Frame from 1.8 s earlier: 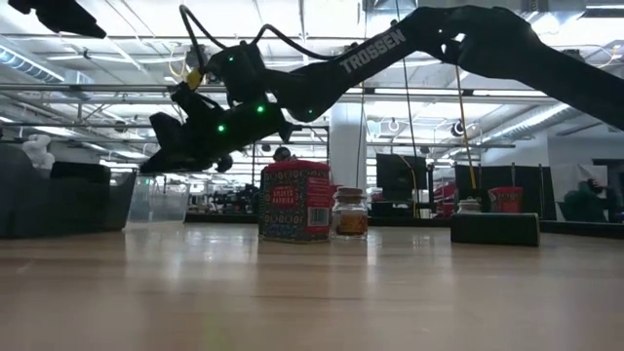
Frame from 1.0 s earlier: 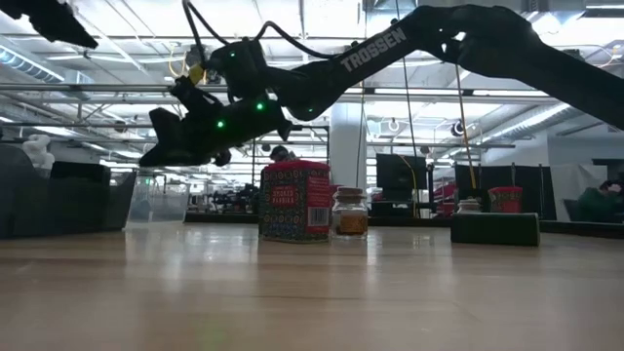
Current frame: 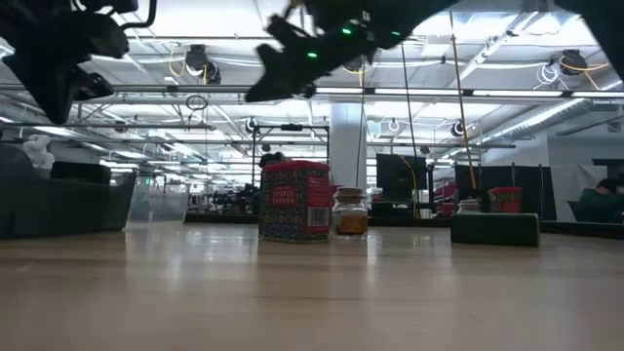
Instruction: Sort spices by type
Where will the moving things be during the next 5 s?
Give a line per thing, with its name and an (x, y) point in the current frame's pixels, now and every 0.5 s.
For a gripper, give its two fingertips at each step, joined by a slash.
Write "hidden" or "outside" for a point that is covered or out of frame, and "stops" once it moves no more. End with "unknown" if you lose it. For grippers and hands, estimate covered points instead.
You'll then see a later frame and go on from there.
robot's left gripper: (59, 125)/(58, 124) (35, 146)/(35, 145) (47, 165)/(46, 165) (65, 169)/(65, 169) (84, 156)/(83, 156) (159, 58)/(159, 58) (174, 13)/(173, 11) stops
robot's right gripper: (244, 98)/(244, 98) (272, 82)/(272, 82) (271, 87)/(271, 87) (271, 87)/(271, 87) (271, 87)/(271, 87) (326, 81)/(326, 81) (420, 143)/(422, 142) (456, 173)/(454, 171) (478, 188)/(472, 186) (478, 197)/(473, 195) (482, 195)/(479, 194)

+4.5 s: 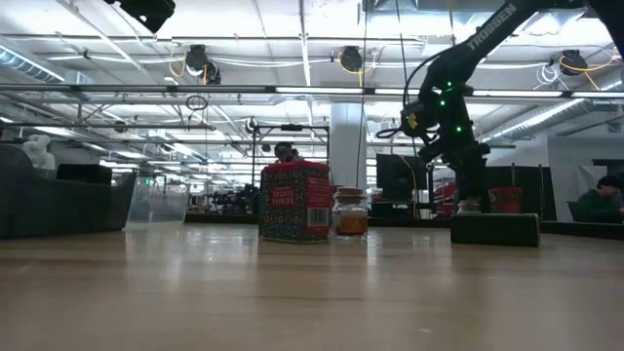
black spice tin with barcode: (471, 208) (471, 208) (450, 179) (406, 143) (311, 105) (203, 95) (108, 113) (74, 137) (78, 149) (81, 153) (84, 156)
robot's left gripper: (171, 15)/(169, 14) (171, 15)/(169, 14) (173, 8)/(171, 7) (154, 6)/(153, 5) (141, 22)/(140, 21) (136, 25)/(135, 24) (131, 27)/(130, 26) stops
robot's right gripper: (478, 197)/(473, 195) (482, 195)/(479, 194) (477, 180)/(475, 179) (419, 130)/(419, 129) (333, 95)/(335, 97) (226, 90)/(229, 92) (133, 106)/(139, 109) (108, 136)/(116, 138) (118, 152)/(126, 155) (118, 153)/(127, 157) (118, 156)/(130, 160)

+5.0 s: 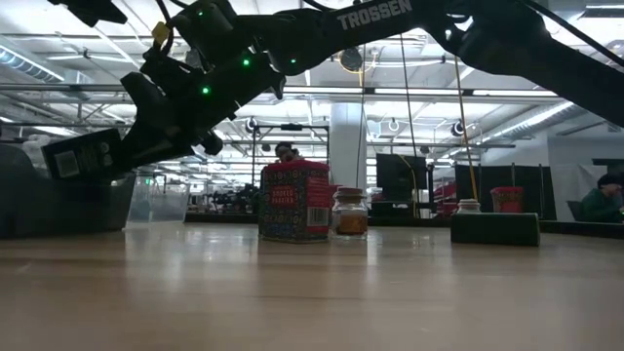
black spice tin with barcode: (84, 156) (84, 156) (52, 175) (27, 190) stops
robot's left gripper: (128, 24)/(127, 23) (128, 24)/(127, 23) (128, 24)/(127, 23) (123, 22)/(122, 21) (98, 75)/(95, 74) (69, 115)/(46, 108) (51, 132)/(18, 126) (63, 121)/(34, 115) (47, 134)/(16, 128) (40, 149)/(8, 143) (40, 157)/(8, 153)
robot's right gripper: (118, 156)/(130, 160) (117, 156)/(130, 159) (112, 152)/(131, 158) (119, 153)/(135, 156) (165, 144)/(175, 146) (170, 148)/(179, 149) (172, 150)/(180, 150) (201, 158)/(206, 160) (206, 119)/(208, 124) (175, 108)/(177, 111) (238, 83)/(238, 85)

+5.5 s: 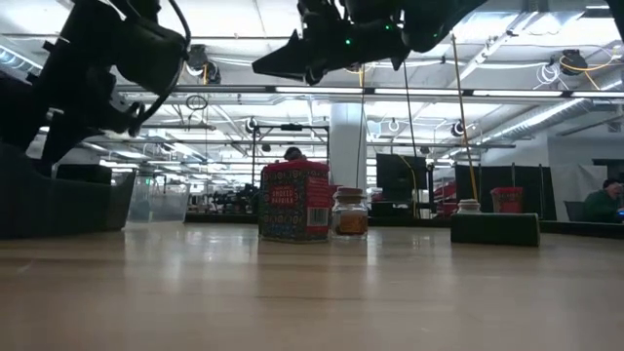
black spice tin with barcode: (27, 190) (31, 190) (43, 190) (59, 190) (62, 190) (67, 192) stops
robot's left gripper: (42, 163)/(10, 161) (38, 163)/(17, 162) (50, 163)/(30, 161) (69, 162)/(50, 161) (74, 163)/(55, 162) (83, 163)/(56, 163) (101, 142)/(76, 139) (169, 69)/(156, 61) (186, 19)/(175, 4) (175, 30)/(165, 17) (170, 35)/(159, 21)
robot's right gripper: (252, 67)/(253, 68) (252, 66)/(253, 68) (252, 66)/(253, 68) (252, 66)/(253, 68) (252, 67)/(253, 68) (252, 68)/(253, 69) (252, 68)/(253, 70) (271, 108)/(273, 110) (310, 137)/(309, 138) (306, 114)/(298, 119) (306, 148)/(291, 150)

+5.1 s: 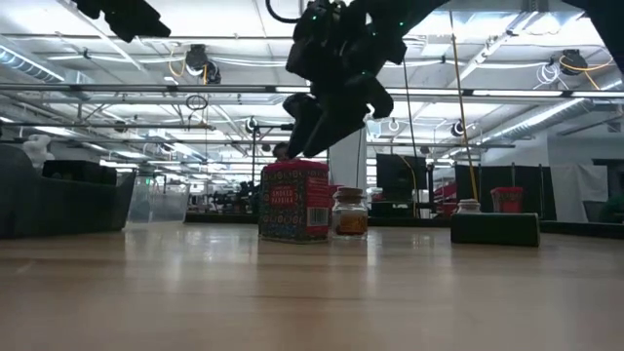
dark green spice tin: hidden hidden hidden hidden (276, 189) (206, 131) (137, 76) (142, 93) (146, 111) (146, 125) (151, 131)
robot's left gripper: (170, 35)/(159, 21) (170, 36)/(159, 22) (170, 36)/(159, 22) (170, 36)/(159, 22) (170, 36)/(159, 22) (156, 16)/outside (151, 23)/(140, 6) (148, 53)/(138, 38) (151, 69)/(141, 56) (158, 95)/(147, 86) (160, 105)/(149, 98)
robot's right gripper: (304, 154)/(289, 154) (295, 171)/(280, 170) (296, 173)/(281, 171) (294, 189)/(280, 185) (287, 182)/(280, 181) (221, 95)/(220, 95) (147, 69)/(151, 74) (136, 92)/(142, 95) (160, 103)/(166, 107) (161, 107)/(167, 110) (162, 109)/(168, 112)

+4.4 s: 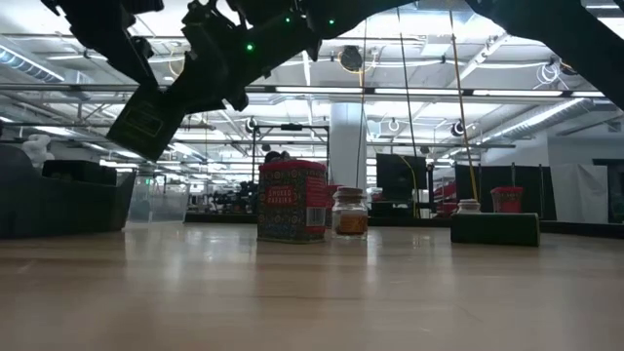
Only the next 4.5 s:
dark green spice tin: (145, 124) (151, 131) (153, 130) (147, 125) (144, 122) (120, 126) (80, 131) (57, 143) (62, 161) (64, 173)
robot's left gripper: (156, 91)/(145, 81) (160, 103)/(149, 95) (167, 100)/(157, 96) (162, 102)/(150, 97) (159, 100)/(151, 96) (153, 98)/(144, 93) (103, 99)/(89, 91) (79, 129)/(64, 123) (83, 144)/(68, 139) (80, 157)/(63, 153)
robot's right gripper: (161, 106)/(167, 110) (162, 108)/(168, 112) (162, 107)/(168, 111) (160, 105)/(166, 109) (157, 101)/(163, 105) (158, 101)/(166, 106) (166, 108)/(175, 112) stops

